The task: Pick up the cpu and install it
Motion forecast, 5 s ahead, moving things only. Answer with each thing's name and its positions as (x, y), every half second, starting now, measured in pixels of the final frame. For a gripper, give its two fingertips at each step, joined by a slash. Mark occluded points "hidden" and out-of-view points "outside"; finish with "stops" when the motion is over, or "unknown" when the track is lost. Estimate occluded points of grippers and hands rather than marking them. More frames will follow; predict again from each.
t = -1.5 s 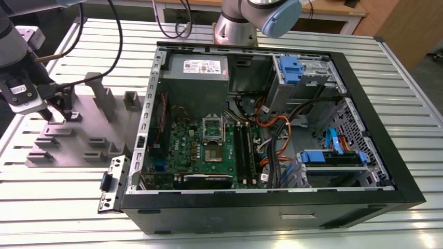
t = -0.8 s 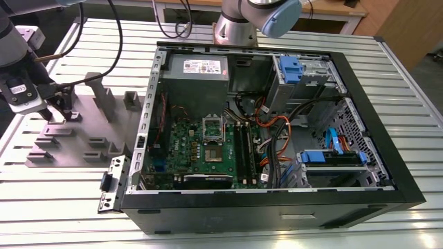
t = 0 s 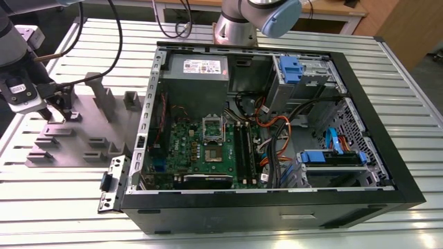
square CPU chip: (57, 122) (55, 120) (54, 119) (52, 117) (51, 116) stops
gripper: (72, 121)/(55, 121) (68, 117)/(51, 117) (68, 116)/(51, 117) stops

